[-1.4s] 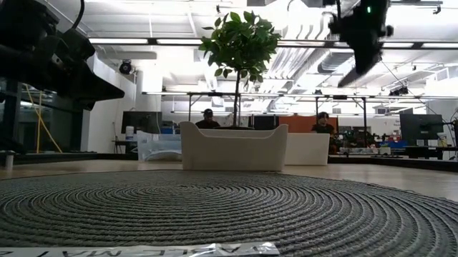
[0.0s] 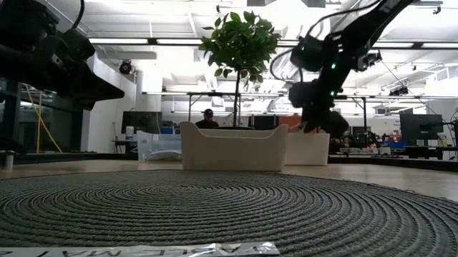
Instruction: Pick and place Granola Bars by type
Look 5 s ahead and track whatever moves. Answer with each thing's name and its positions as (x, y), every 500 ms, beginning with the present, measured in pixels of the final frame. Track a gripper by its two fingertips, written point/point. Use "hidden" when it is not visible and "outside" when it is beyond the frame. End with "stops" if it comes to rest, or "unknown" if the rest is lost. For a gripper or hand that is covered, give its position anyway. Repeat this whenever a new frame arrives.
robot's right gripper: (304, 131)/(302, 127) (295, 136)/(293, 132) (290, 134)/(289, 132) (291, 134)/(290, 131) (293, 131)/(292, 126) (306, 110)/(307, 107) (323, 70)/(324, 70) (317, 14)/(317, 14) outside (352, 26)/(352, 26) (357, 43)/(357, 43)

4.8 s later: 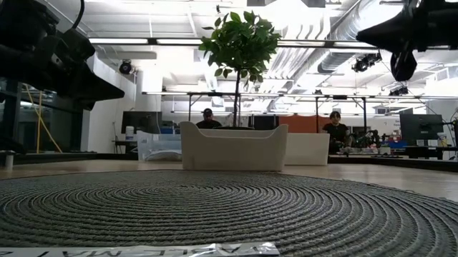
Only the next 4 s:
robot's right gripper: (356, 33)/(356, 33) (359, 48)/(359, 48) (357, 49)/(357, 49) (357, 65)/(357, 65) (357, 69)/(357, 69) (356, 86)/(356, 86) (353, 97)/(353, 97) stops

